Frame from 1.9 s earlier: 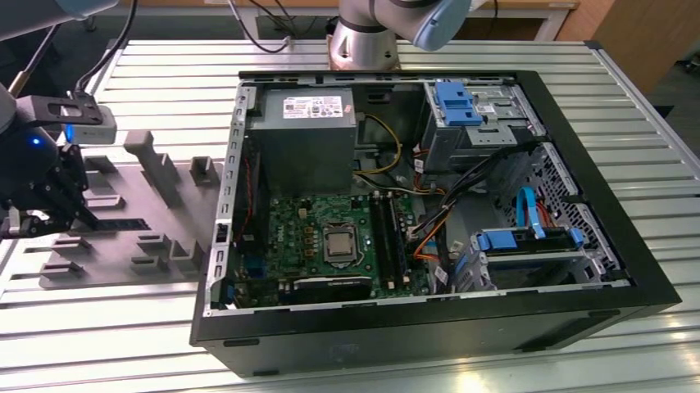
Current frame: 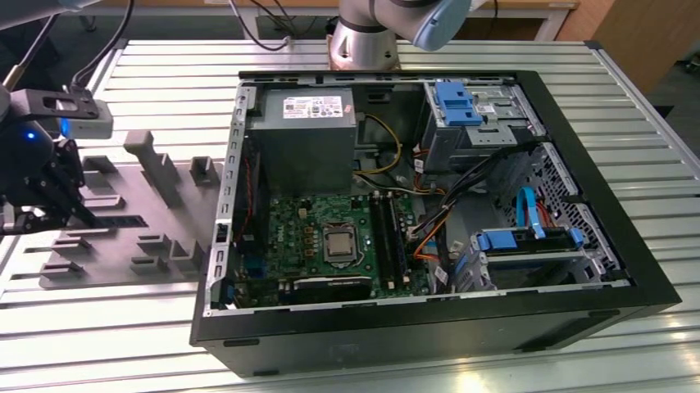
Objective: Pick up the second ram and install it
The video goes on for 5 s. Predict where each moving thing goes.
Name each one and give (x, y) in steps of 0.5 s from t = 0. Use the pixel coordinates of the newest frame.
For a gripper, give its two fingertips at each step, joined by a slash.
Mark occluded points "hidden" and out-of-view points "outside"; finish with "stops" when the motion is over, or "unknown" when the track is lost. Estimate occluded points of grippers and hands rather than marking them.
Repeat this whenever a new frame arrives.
RAM stick: (89, 223) (87, 221) (85, 219) (84, 218) (82, 216) (80, 214) (78, 213) (77, 211) (75, 208) (72, 206) (70, 203)
gripper: (87, 226)/(86, 229) (86, 225)/(84, 228) (84, 224)/(83, 227) (82, 222)/(81, 225) (80, 220)/(79, 223) (78, 218)/(76, 221) (76, 216)/(74, 219) (74, 214)/(73, 217) (72, 212)/(71, 215) (70, 210)/(68, 213) (67, 208)/(66, 211)

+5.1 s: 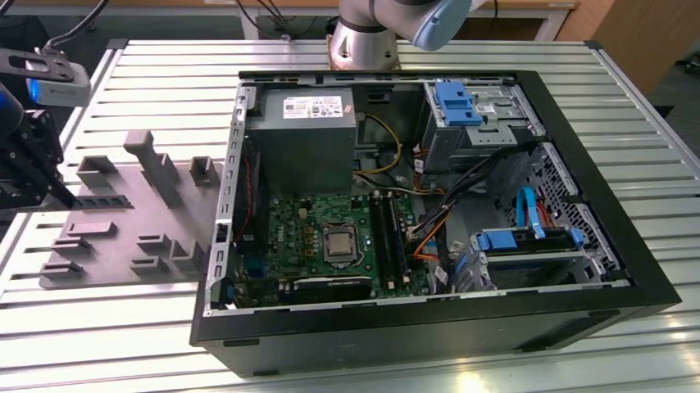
RAM stick: (70, 203) (67, 201) (64, 198) (61, 195) (58, 192) (54, 189) (50, 185) (47, 181) (42, 176) (37, 171) (31, 166)
gripper: (67, 207)/(65, 210) (64, 204)/(62, 207) (61, 202)/(59, 205) (58, 199)/(56, 202) (55, 196)/(53, 199) (51, 192)/(49, 195) (47, 189)/(46, 192) (43, 185)/(41, 188) (38, 180)/(37, 183) (33, 175)/(31, 178) (28, 170)/(26, 173)

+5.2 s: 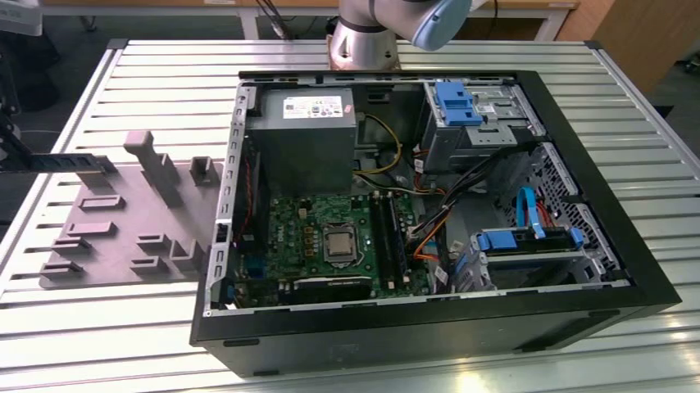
RAM stick: (28, 164) (21, 158) (14, 151) (7, 143) (4, 141) (2, 139) (5, 139) (9, 139) (14, 139) (20, 138) (26, 138)
gripper: (25, 167)/(23, 171) (19, 161)/(17, 164) (11, 154)/(9, 157) (3, 146)/(1, 150) (1, 144)/outside (1, 144)/outside (4, 144)/(1, 147) (9, 144)/(7, 147) (15, 143)/(13, 147) (21, 143)/(18, 146) (27, 143)/(25, 146)

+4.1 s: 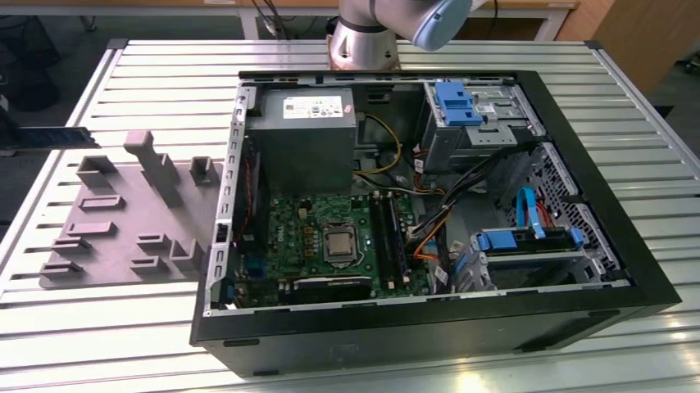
RAM stick: (15, 139) (21, 138) (27, 138) (33, 138) (38, 138) (44, 138) (49, 138) (56, 138) (61, 138) (67, 138) (73, 137)
gripper: (16, 143)/(14, 147) (22, 143)/(19, 146) (28, 143)/(26, 146) (34, 143)/(32, 146) (40, 142)/(38, 146) (44, 142)/(42, 146) (49, 142)/(48, 145) (56, 142)/(54, 145) (61, 142)/(60, 145) (67, 141)/(65, 145) (74, 141)/(72, 144)

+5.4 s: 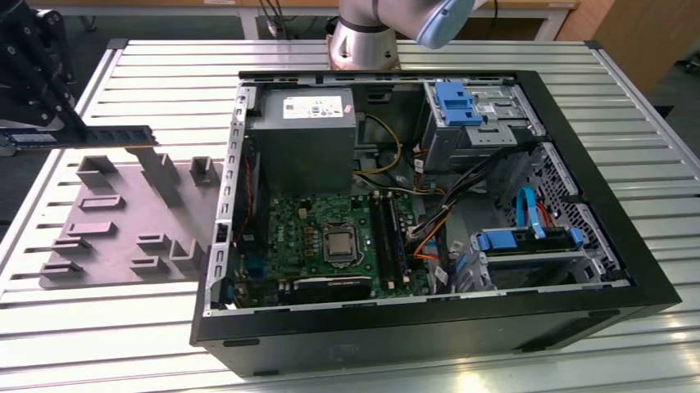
RAM stick: (79, 136) (87, 136) (95, 136) (106, 136) (118, 136) (129, 135) (139, 135) (147, 135) (155, 134) (163, 134) (170, 134)
gripper: (79, 141)/(77, 144) (87, 141)/(85, 144) (95, 140)/(94, 144) (106, 140)/(105, 143) (118, 140)/(117, 143) (129, 139)/(128, 142) (139, 139)/(138, 142) (147, 139)/(146, 142) (154, 138)/(153, 141) (161, 138)/(160, 141) (168, 138)/(167, 141)

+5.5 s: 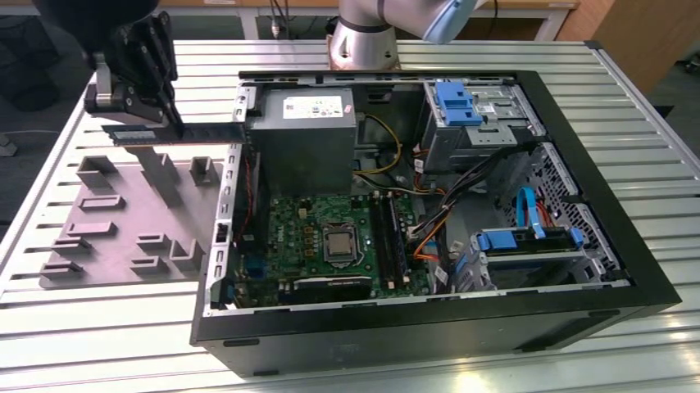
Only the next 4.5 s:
RAM stick: (177, 134) (185, 134) (193, 133) (200, 133) (211, 133) (222, 132) (230, 132) (240, 131) (249, 131) (257, 131)
gripper: (175, 137)/(174, 141) (183, 137)/(182, 140) (191, 137)/(190, 140) (199, 137)/(198, 140) (210, 136)/(209, 139) (219, 136)/(218, 139) (228, 136)/(227, 139) (238, 135)/(237, 138) (247, 135)/(247, 138) (257, 134)/(257, 137)

